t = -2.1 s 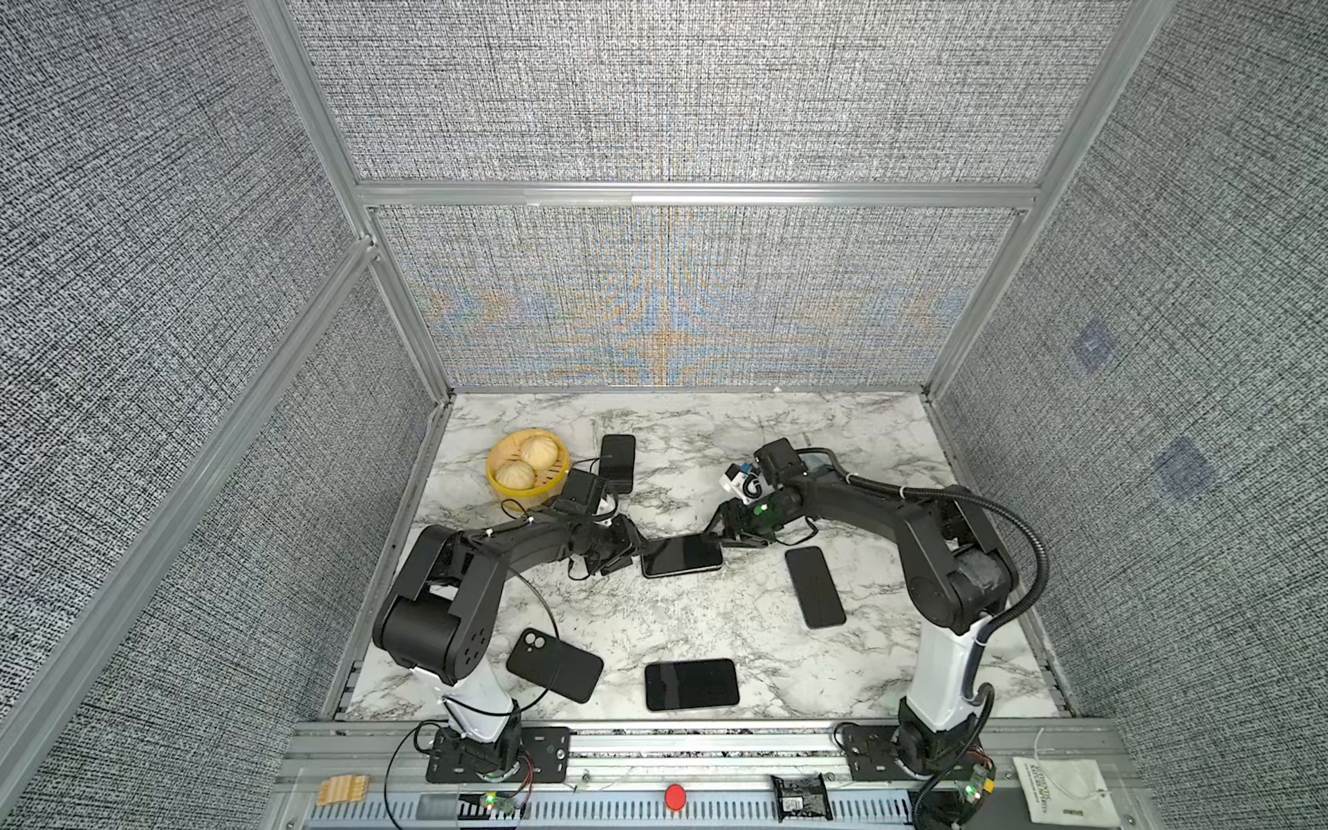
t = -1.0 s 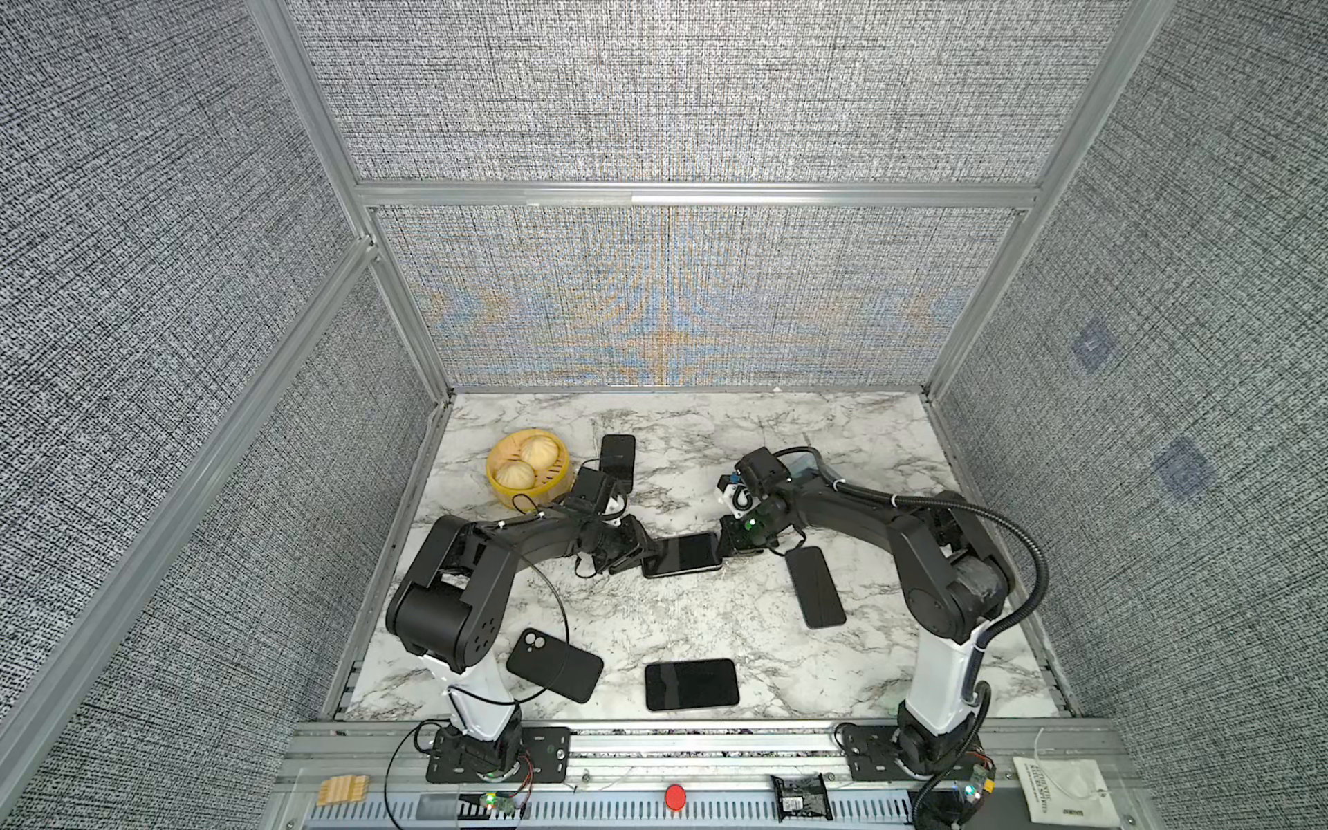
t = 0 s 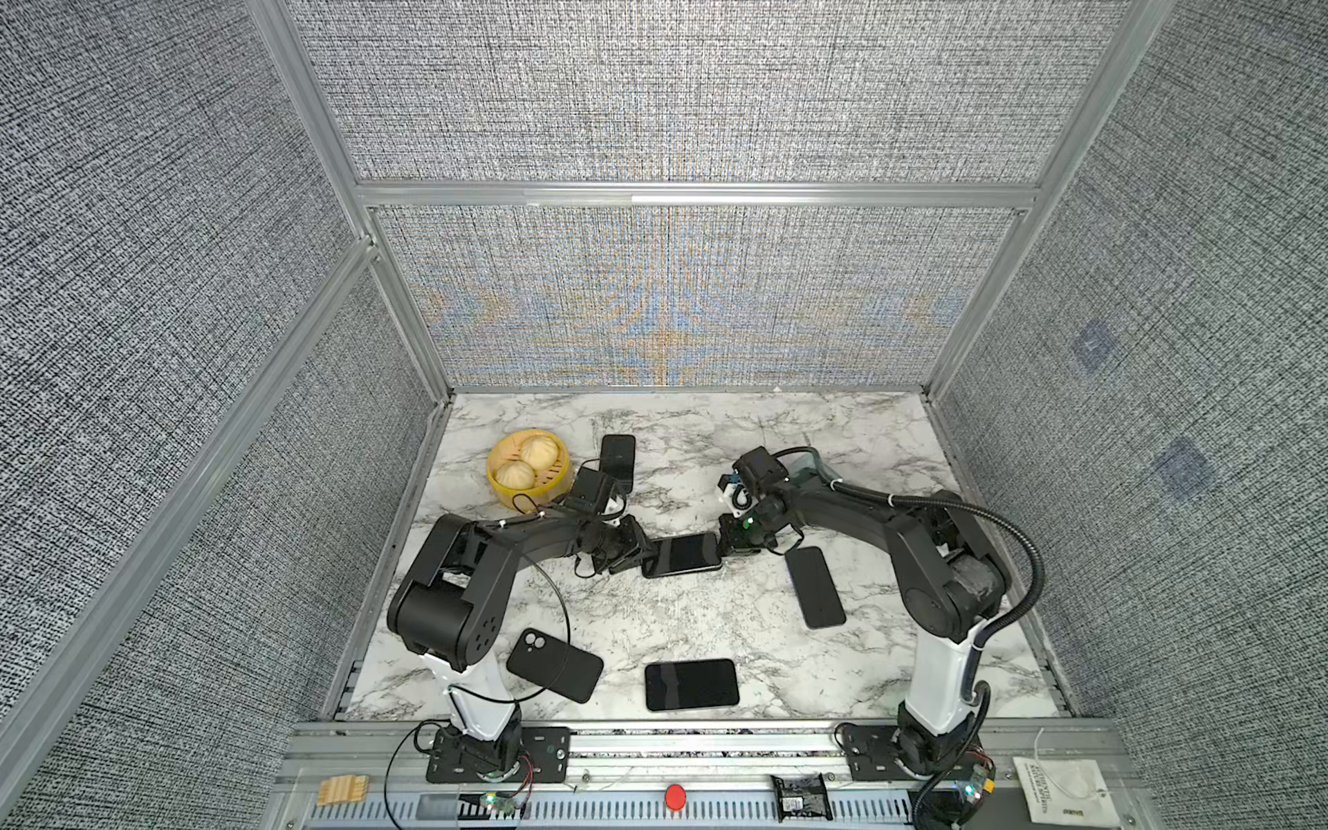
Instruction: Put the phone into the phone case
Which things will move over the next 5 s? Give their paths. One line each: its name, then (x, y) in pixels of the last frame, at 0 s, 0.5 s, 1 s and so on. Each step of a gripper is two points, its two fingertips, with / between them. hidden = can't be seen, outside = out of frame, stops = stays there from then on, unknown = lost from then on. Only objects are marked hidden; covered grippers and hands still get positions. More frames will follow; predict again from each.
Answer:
robot's left gripper: (643, 562)/(657, 552) (643, 562)/(657, 552) (643, 562)/(657, 552) (638, 560)/(652, 551) (640, 555)/(656, 546) (642, 543)/(658, 534) (644, 542)/(660, 533) (639, 537)/(658, 528) (622, 545)/(645, 535) (621, 559)/(643, 550) (622, 563)/(643, 554)
robot's right gripper: (717, 558)/(719, 558) (717, 560)/(718, 559) (716, 561)/(718, 561) (710, 559)/(711, 559) (705, 548)/(714, 547) (707, 547)/(723, 545) (710, 560)/(726, 557) (695, 585)/(709, 583) (701, 574)/(714, 570) stops

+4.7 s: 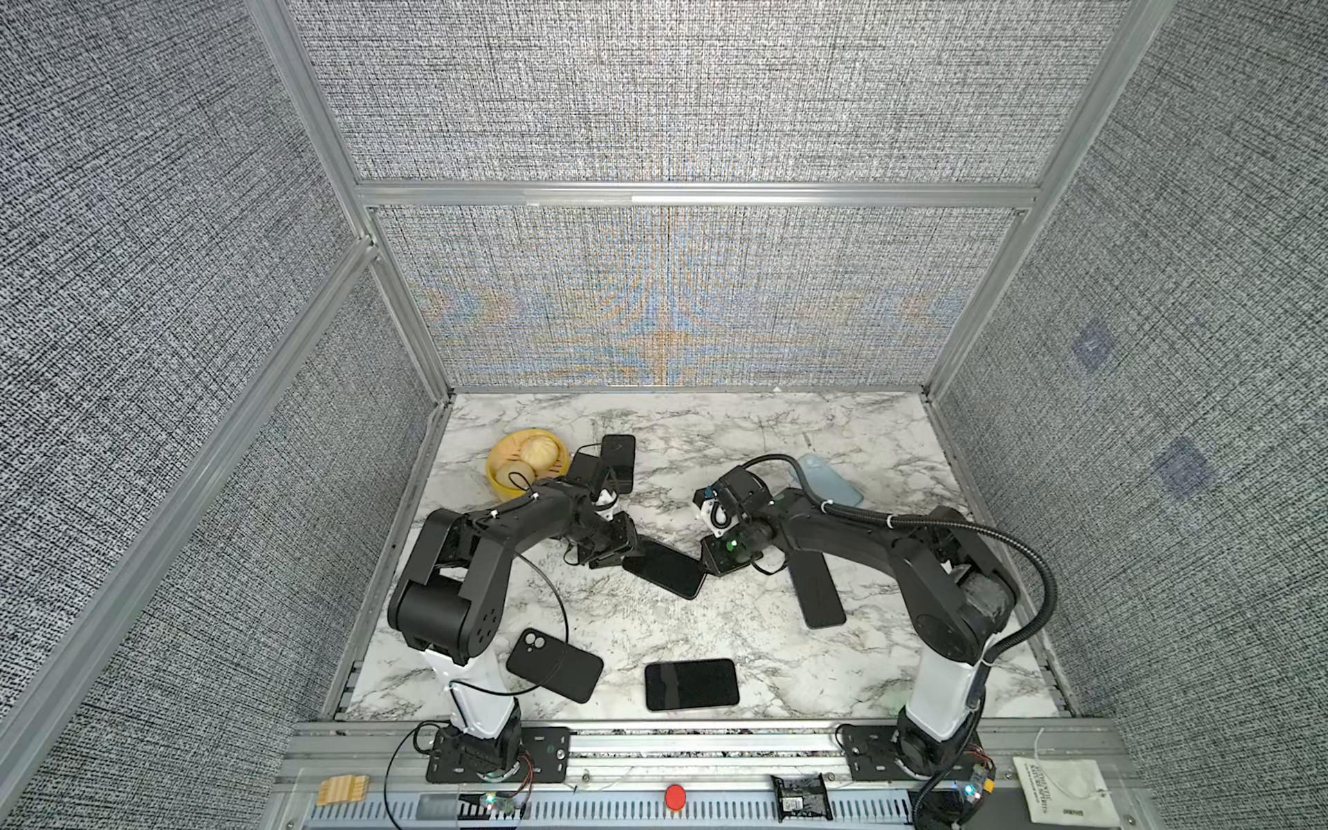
robot's left gripper: (622, 561)/(643, 552) (623, 564)/(643, 555) (624, 564)/(643, 555) (622, 561)/(641, 553) (623, 557)/(642, 549) (623, 550)/(646, 540) (637, 576)/(658, 564) (651, 590)/(671, 578) (659, 592)/(678, 581) (667, 591)/(685, 580) (651, 591)/(669, 580)
robot's right gripper: (701, 569)/(709, 566) (702, 571)/(707, 570) (705, 575)/(706, 574) (701, 575)/(702, 574) (681, 560)/(682, 559) (697, 551)/(701, 550) (705, 578)/(711, 575) (701, 585)/(708, 583) (700, 583)/(704, 582) (694, 587)/(696, 586) (690, 572)/(706, 568)

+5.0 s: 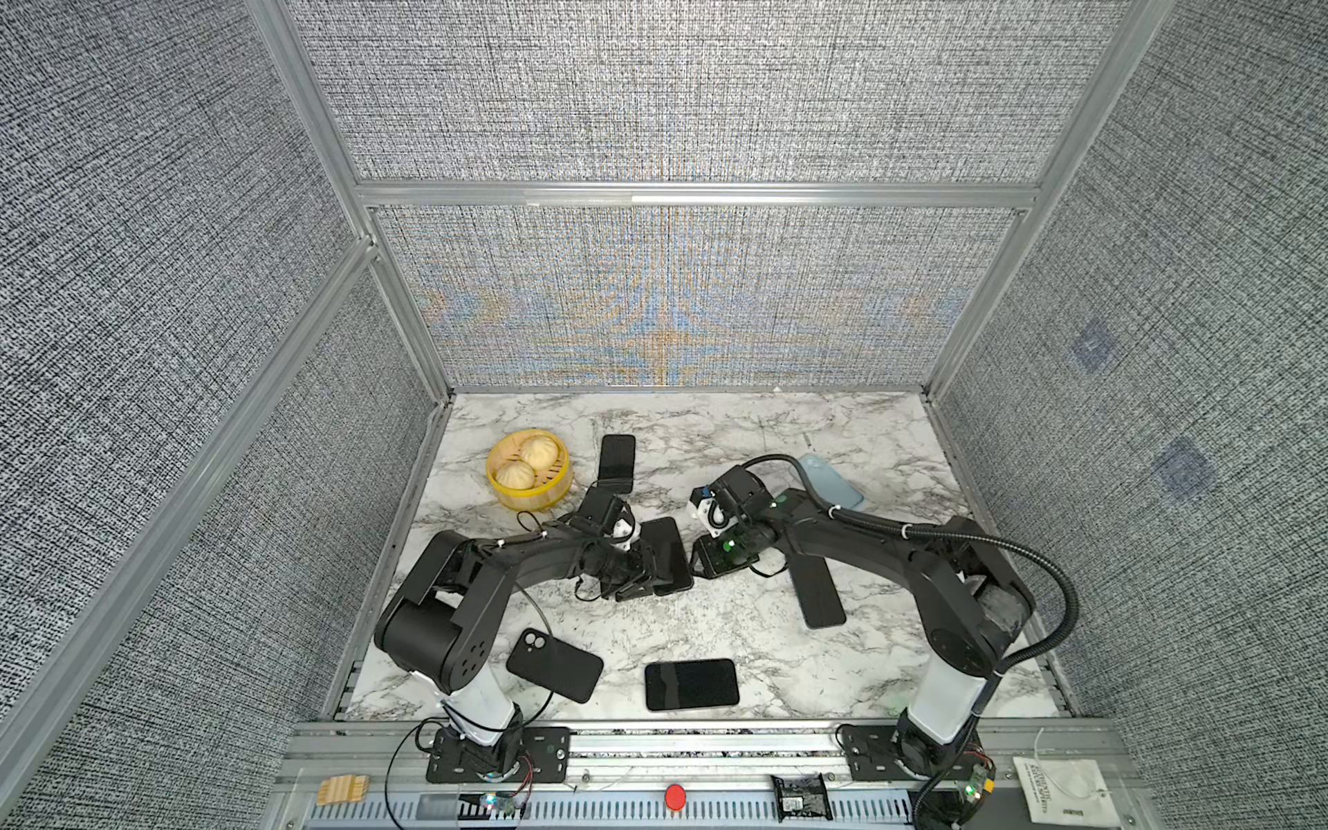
black phone in dark case: (666, 556) (666, 556) (667, 556) (673, 552) (687, 522) (671, 479) (662, 476) (653, 474) stops
robot's left gripper: (651, 591)/(669, 580) (588, 582)/(621, 562) (580, 588)/(615, 569) (582, 589)/(617, 570) (584, 588)/(618, 568) (589, 581)/(622, 562) (593, 577)/(625, 557) (591, 577)/(624, 558) (584, 585)/(617, 565) stops
robot's right gripper: (690, 572)/(706, 568) (654, 568)/(694, 553) (643, 562)/(686, 546) (655, 556)/(688, 546) (674, 516)/(707, 511) (660, 469)/(691, 469) (651, 457)/(678, 461) (651, 459)/(678, 460) (634, 518)/(660, 512) (624, 510)/(649, 504) (626, 507)/(652, 501)

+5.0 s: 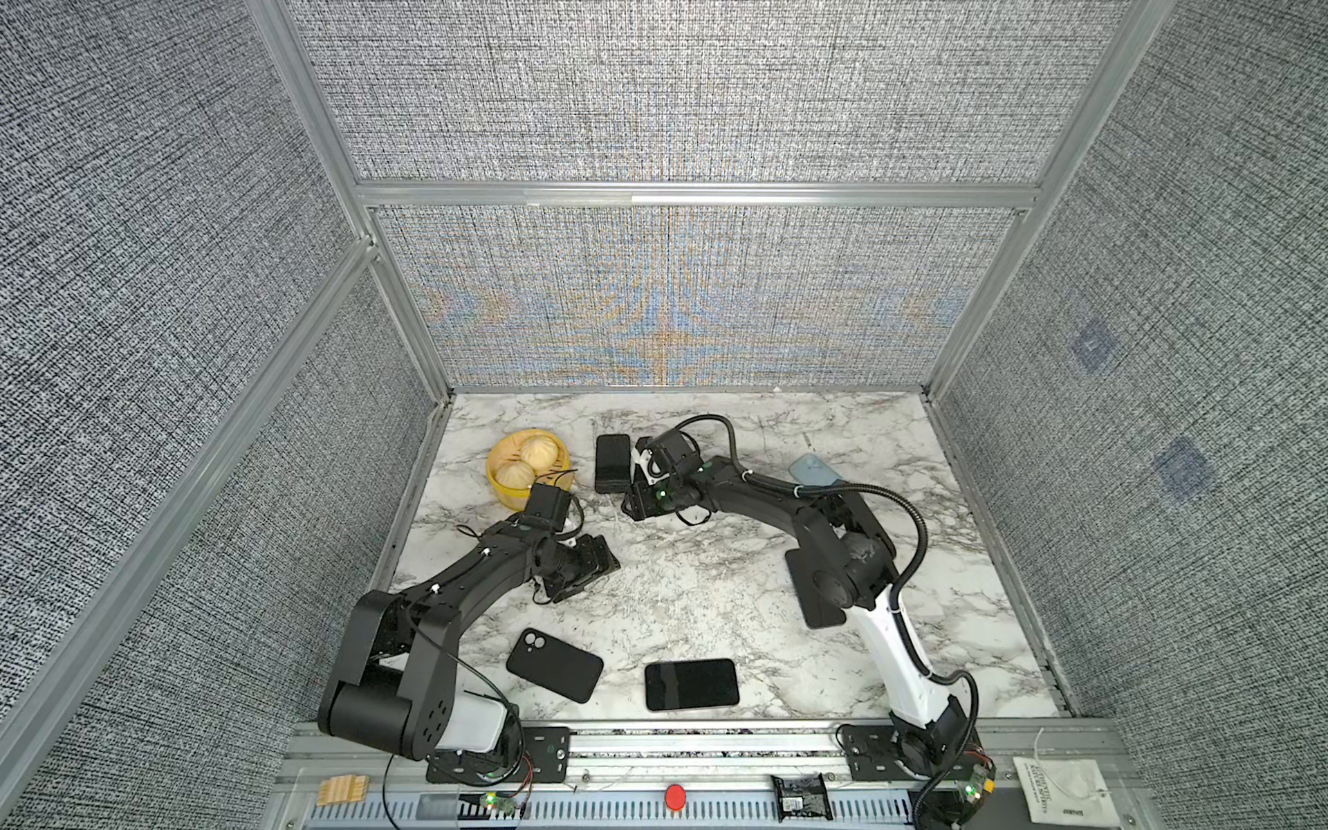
light blue phone case: (826, 483) (826, 483) (826, 483) (826, 483) (826, 483) (826, 483) (823, 485) (810, 485) (792, 484) (780, 483) (780, 483)
robot's left gripper: (584, 586)/(617, 566) (585, 586)/(618, 566) (613, 576)/(646, 560) (657, 546)/(688, 534) (673, 525)/(703, 515) (676, 531)/(704, 520) (678, 531)/(705, 519) (678, 532)/(705, 521) (676, 534)/(703, 523) (662, 545)/(690, 533) (663, 537)/(690, 526)
robot's right gripper: (626, 507)/(652, 501) (629, 507)/(656, 501) (712, 530)/(757, 512) (783, 521)/(831, 514) (823, 468)/(859, 475) (824, 471)/(852, 475) (827, 475)/(850, 479) (830, 476)/(835, 477) (801, 477)/(803, 478) (768, 508)/(771, 507) (754, 474)/(765, 472)

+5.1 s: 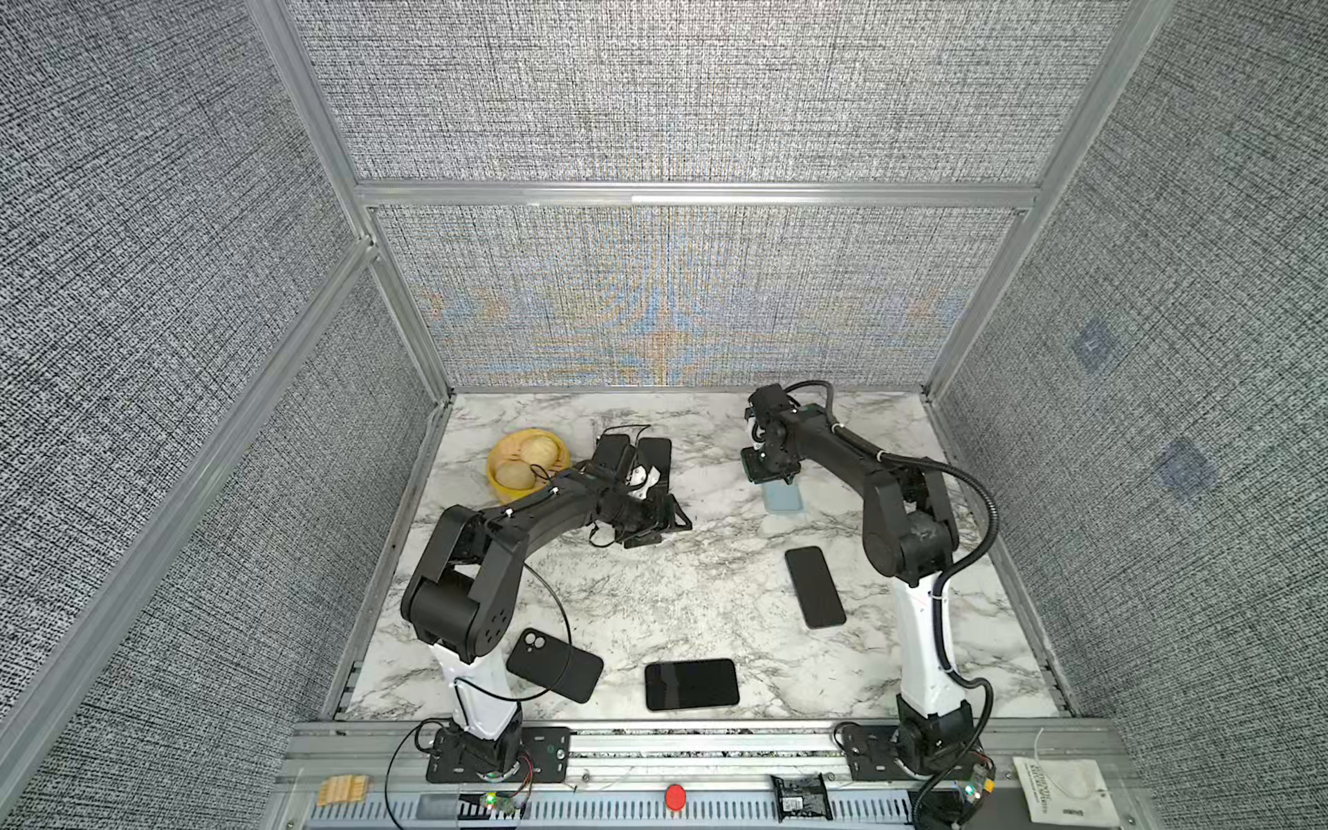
light blue phone case: (780, 483) (779, 482) (761, 513) (735, 559) (720, 581) stops
bare black phone: (816, 587) (816, 587) (816, 587) (816, 587) (815, 587) (814, 586) (812, 586) (804, 578) (786, 561) (766, 560) (745, 564)
robot's left gripper: (662, 538)/(690, 526) (661, 542)/(688, 531) (655, 549)/(683, 538) (643, 557)/(672, 545) (639, 550)/(668, 537) (680, 532)/(714, 524) (684, 540)/(717, 532) (684, 543)/(717, 535) (686, 546)/(718, 536) (702, 545)/(725, 535) (714, 538)/(726, 532)
robot's right gripper: (755, 476)/(766, 474) (761, 486)/(767, 485) (749, 502)/(749, 502) (711, 580)/(712, 580) (694, 577)/(714, 566) (788, 591)/(832, 579) (796, 601)/(840, 595) (796, 601)/(831, 598) (775, 575)/(807, 569) (748, 576)/(777, 566) (734, 580)/(762, 570)

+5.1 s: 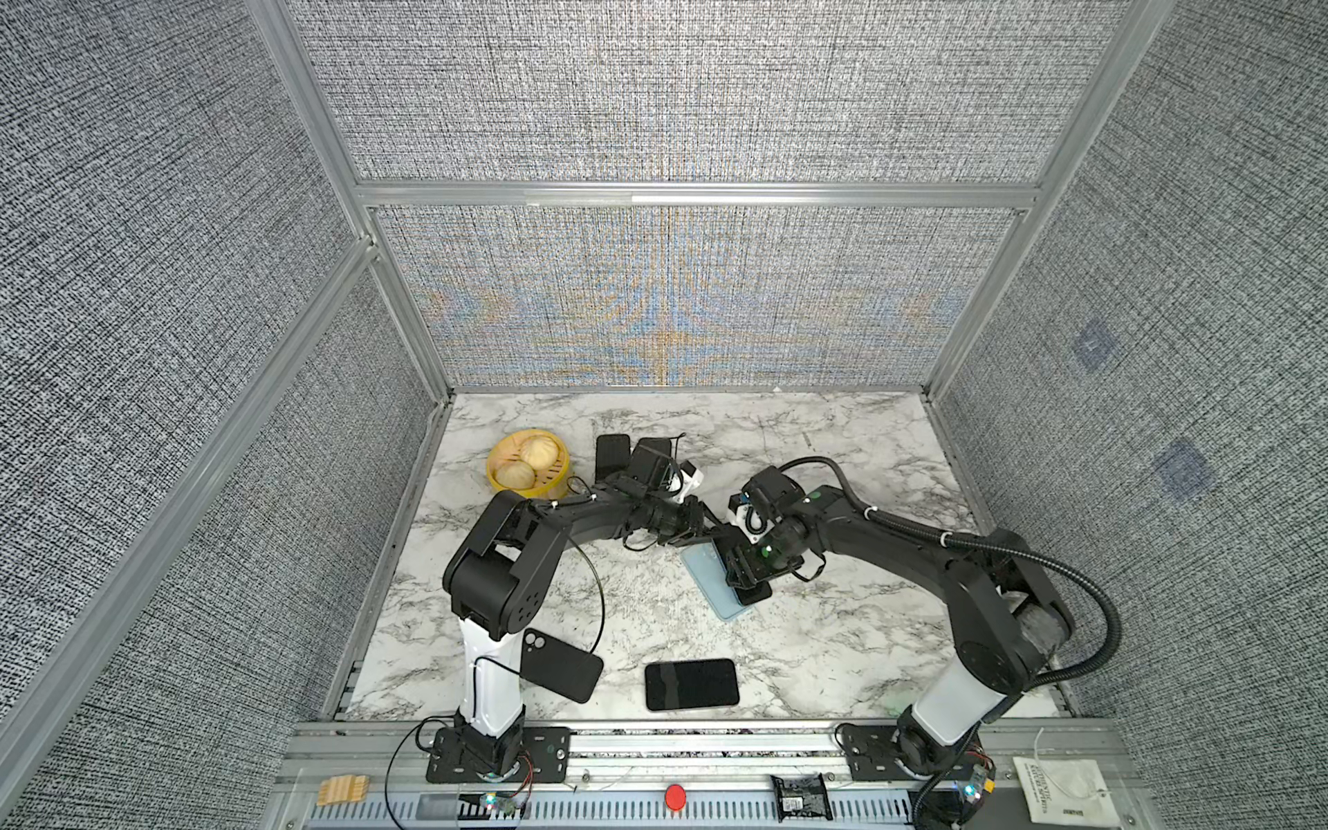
bare black phone: (741, 564) (739, 564) (735, 557) (735, 529) (738, 498) (739, 494) (738, 492) (735, 492) (755, 501) (774, 512) (781, 526)
robot's left gripper: (716, 536)/(726, 532) (721, 536)/(722, 535) (715, 536)/(717, 535) (706, 508)/(707, 507) (709, 487)/(710, 485) (708, 481)/(708, 479) (707, 482)/(708, 480) (707, 484)/(708, 480) (686, 507)/(693, 489) (669, 511)/(694, 504) (665, 534)/(691, 546)
robot's right gripper: (732, 580)/(761, 570) (730, 580)/(758, 570) (727, 573)/(763, 557) (753, 550)/(789, 549) (753, 531)/(762, 549) (760, 504)/(762, 516) (762, 501)/(762, 507) (761, 500)/(761, 502) (778, 501)/(778, 503) (799, 523)/(800, 525) (806, 532)/(807, 533)

